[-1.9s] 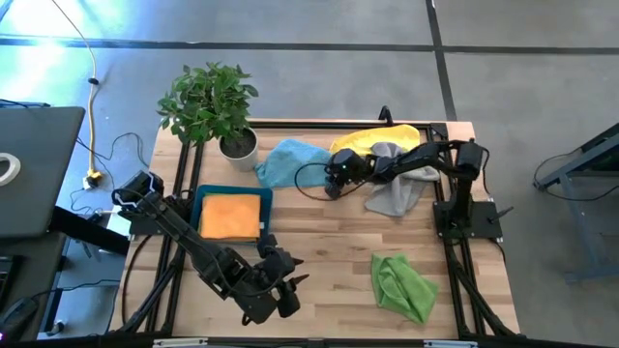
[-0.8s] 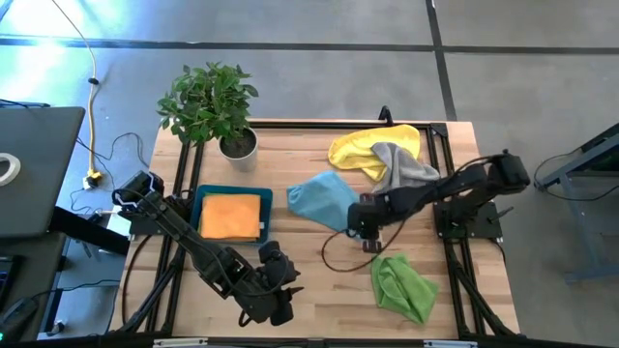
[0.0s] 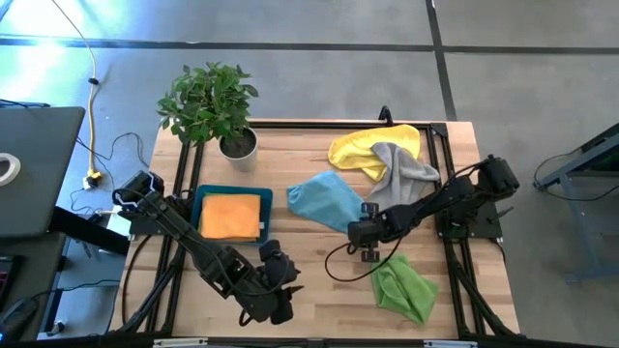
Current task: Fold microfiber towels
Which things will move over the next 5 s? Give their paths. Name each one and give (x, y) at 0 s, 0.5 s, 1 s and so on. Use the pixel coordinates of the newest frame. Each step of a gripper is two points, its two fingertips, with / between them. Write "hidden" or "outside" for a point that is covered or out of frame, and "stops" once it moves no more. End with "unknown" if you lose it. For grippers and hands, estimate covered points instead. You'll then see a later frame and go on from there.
light blue microfiber towel: (327, 201) (325, 208) (323, 214) (323, 220) (323, 222) (324, 225) (326, 228) (331, 232) (337, 228) (341, 224) (341, 222)
robot's left gripper: (301, 273)/(304, 286) (301, 272)/(302, 285) (311, 256)/(312, 269) (331, 247)/(332, 259) (335, 243)/(336, 255) (336, 253)/(336, 254) (339, 257)/(339, 257) (344, 245)/(344, 245) (340, 217)/(340, 217) (345, 197)/(345, 197) (346, 199)/(346, 199)
robot's right gripper: (358, 237)/(358, 230) (354, 239)/(354, 238) (339, 245)/(339, 245) (338, 255)/(338, 255) (337, 257)/(337, 257) (337, 258)/(337, 258) (347, 257)/(344, 247) (357, 257)/(356, 244) (351, 255)/(354, 244) (355, 259)/(356, 248) (348, 245)/(348, 234)

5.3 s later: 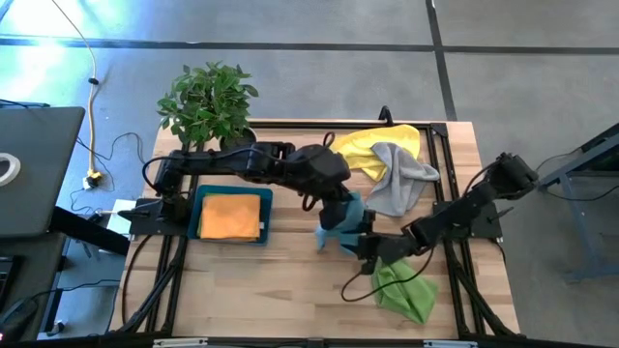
light blue microfiber towel: (341, 222) (346, 227) (350, 230) (350, 232) (341, 238) (335, 238) (330, 237) (325, 235) (322, 238) (319, 242) (316, 246)
robot's left gripper: (354, 198)/(354, 198) (355, 208)/(355, 208) (363, 209)/(363, 209) (364, 212)/(364, 212) (335, 220)/(335, 220) (309, 218)/(309, 218) (304, 202)/(304, 202) (300, 209)/(300, 209) (295, 209)/(295, 209) (291, 210)/(291, 210) (290, 215)/(290, 215)
robot's right gripper: (342, 244)/(342, 234) (341, 243)/(343, 233) (338, 243)/(340, 233) (340, 233)/(341, 230) (347, 242)/(347, 242) (343, 257)/(343, 256) (328, 258)/(328, 251) (327, 226)/(328, 221) (318, 246)/(318, 241) (309, 261)/(307, 253) (303, 266)/(302, 258)

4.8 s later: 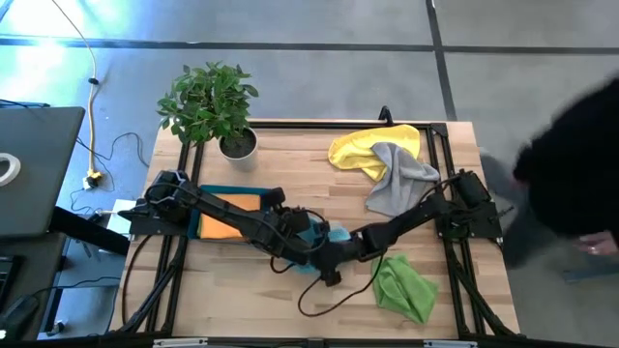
light blue microfiber towel: (317, 244) (314, 248) (314, 251) (316, 253) (318, 254) (321, 253) (324, 250) (327, 248) (329, 218) (329, 195) (330, 206)
robot's left gripper: (290, 213)/(290, 213) (289, 216)/(289, 216) (286, 223)/(286, 223) (286, 225)/(286, 225) (288, 226)/(288, 226) (290, 227)/(290, 227) (289, 236)/(289, 236) (295, 231)/(295, 231) (298, 189)/(298, 189) (288, 135)/(288, 135) (309, 221)/(309, 221)
robot's right gripper: (308, 261)/(306, 253) (317, 249)/(316, 242) (326, 231)/(326, 224) (345, 224)/(345, 217) (330, 273)/(328, 265) (324, 279)/(322, 272) (324, 272)/(324, 271) (343, 239)/(343, 239) (364, 187)/(364, 187) (379, 128)/(379, 128) (367, 207)/(367, 207)

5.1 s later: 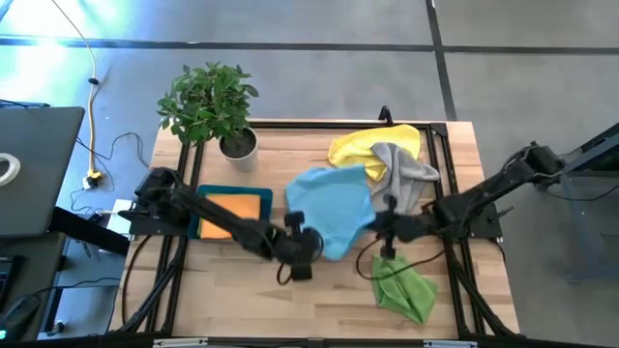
light blue microfiber towel: (330, 209) (325, 238) (323, 228) (325, 221) stops
robot's left gripper: (316, 245)/(316, 245) (311, 286)/(311, 286) (299, 243)/(299, 243) (295, 222)/(295, 222) (289, 220)/(289, 220) (288, 213)/(288, 213) (287, 215)/(287, 215) (287, 213)/(287, 213) (277, 204)/(282, 210) (286, 224)/(289, 232) (290, 241)/(292, 248)
robot's right gripper: (363, 227)/(363, 227) (362, 269)/(362, 269) (359, 230)/(359, 230) (357, 202)/(357, 202) (351, 197)/(351, 197) (349, 192)/(349, 192) (345, 191)/(349, 183) (346, 209)/(349, 201) (347, 210)/(350, 202) (352, 216)/(353, 208) (353, 218)/(353, 211)

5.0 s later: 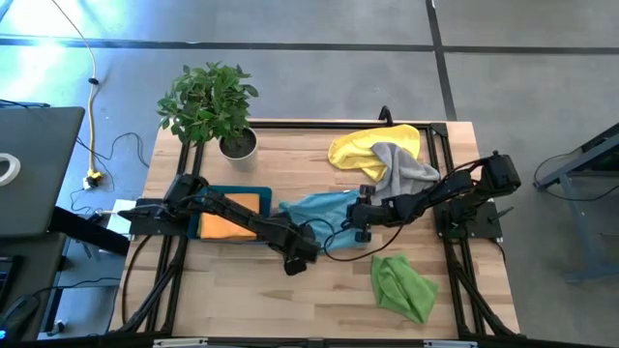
light blue microfiber towel: (324, 221) (324, 228) (328, 229) (335, 230) (338, 230) (338, 230) (338, 230) (338, 230) (338, 226) (340, 222) (346, 215)
robot's left gripper: (290, 241)/(292, 248) (290, 263)/(292, 271) (304, 248)/(305, 256) (299, 246)/(300, 254) (296, 253)/(297, 262) (283, 271)/(283, 280) (276, 280)/(276, 289) (274, 285)/(274, 294) (271, 288)/(271, 298) (275, 285)/(275, 294) (275, 278)/(275, 287)
robot's right gripper: (353, 218)/(353, 211) (353, 217)/(353, 209) (359, 243)/(360, 235) (377, 231)/(378, 223) (349, 252)/(348, 243) (330, 274)/(327, 265) (322, 281)/(319, 272) (321, 276)/(321, 272) (322, 276)/(322, 276) (334, 233)/(334, 233) (355, 197)/(355, 197)

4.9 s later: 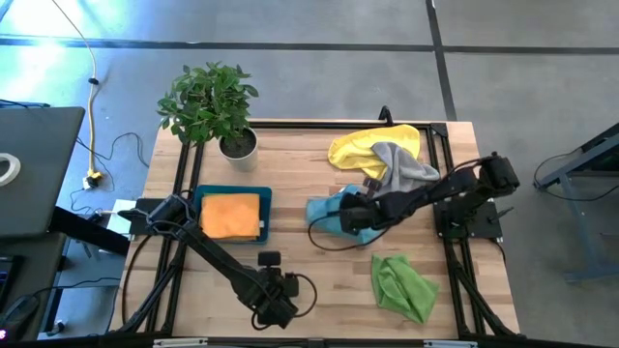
light blue microfiber towel: (344, 216) (352, 213) (357, 214) (362, 217) (366, 219) (366, 219) (359, 222) (354, 224) (353, 224) (345, 226) (332, 227)
robot's left gripper: (276, 280)/(276, 289) (277, 274)/(277, 282) (279, 273)/(279, 281) (281, 272)/(281, 280) (281, 271)/(281, 280) (281, 271)/(281, 280) (281, 275)/(281, 283) (285, 275)/(285, 284) (300, 272)/(300, 281) (303, 274)/(302, 283) (292, 277)/(293, 286)
robot's right gripper: (350, 200)/(350, 200) (376, 202)/(376, 202) (384, 206)/(384, 206) (390, 221)/(390, 221) (394, 232)/(394, 231) (397, 237)/(400, 228) (369, 249)/(368, 242) (351, 251)/(351, 244) (361, 256)/(360, 245) (347, 254)/(347, 252) (324, 252)/(325, 244)

